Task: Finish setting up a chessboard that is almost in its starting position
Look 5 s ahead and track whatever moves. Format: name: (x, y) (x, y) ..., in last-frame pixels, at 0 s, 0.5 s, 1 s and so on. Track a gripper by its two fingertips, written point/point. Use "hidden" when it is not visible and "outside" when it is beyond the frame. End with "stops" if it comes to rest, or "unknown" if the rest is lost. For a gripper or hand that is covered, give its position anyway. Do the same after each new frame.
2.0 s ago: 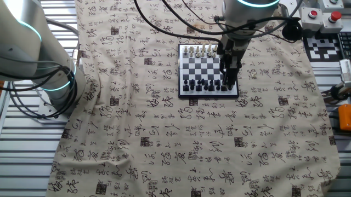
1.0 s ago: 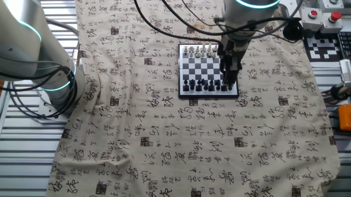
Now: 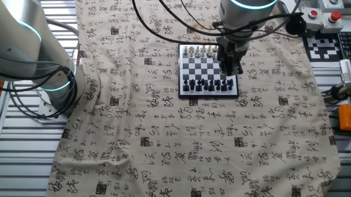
gripper: (223, 70)/(224, 73) (225, 72)/(225, 72) (242, 71)/(242, 71) (250, 72)/(250, 72) (254, 71)/(254, 71) (255, 69)/(255, 69) (255, 69)/(255, 69) (256, 69)/(256, 69) (256, 69)/(256, 69) (256, 67)/(258, 70) (260, 64)/(264, 74)

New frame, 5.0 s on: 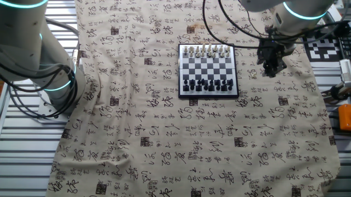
white chess pawn: (254, 75) (254, 75) (254, 75) (255, 75) (255, 75) (255, 75) (255, 73) (255, 71) (254, 67) stops
gripper: (260, 65)/(264, 75) (259, 68)/(262, 76) (259, 70)/(260, 75) (256, 71)/(258, 75) (256, 71)/(257, 76) (255, 73)/(256, 75) (256, 72)/(256, 73) (257, 67)/(258, 68) (254, 66)/(254, 67) stops

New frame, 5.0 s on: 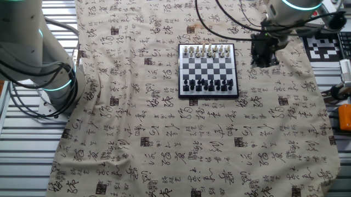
white chess pawn: (254, 66) (254, 66) (252, 62) (230, 49) (211, 49) (202, 49) (202, 49) (202, 49) (202, 49) (197, 48) (192, 49)
gripper: (254, 64)/(254, 65) (254, 64)/(254, 65) (249, 59)/(249, 60) (226, 45)/(226, 46) (207, 45)/(208, 46) (202, 46)/(202, 47) (202, 46)/(203, 47) (202, 46)/(203, 47) (202, 46)/(202, 47) (197, 45)/(198, 46) (192, 47)/(193, 48)

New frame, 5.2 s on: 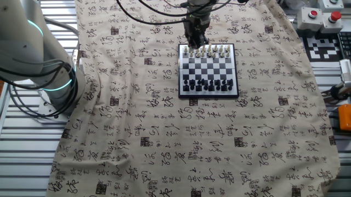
gripper: (191, 47)/(192, 48) (189, 48)/(190, 49) (188, 49)/(189, 50) (187, 49)/(188, 50) (188, 51)/(188, 52) stops

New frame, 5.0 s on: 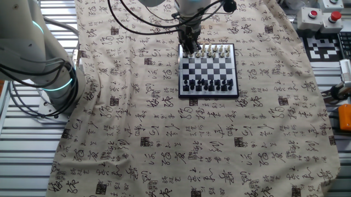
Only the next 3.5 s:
gripper: (186, 52)/(186, 53) (185, 51)/(187, 55) (185, 51)/(187, 55) (185, 51)/(187, 55) (185, 52)/(188, 56) (185, 49)/(187, 53) (185, 42)/(186, 44) (187, 28)/(187, 28)

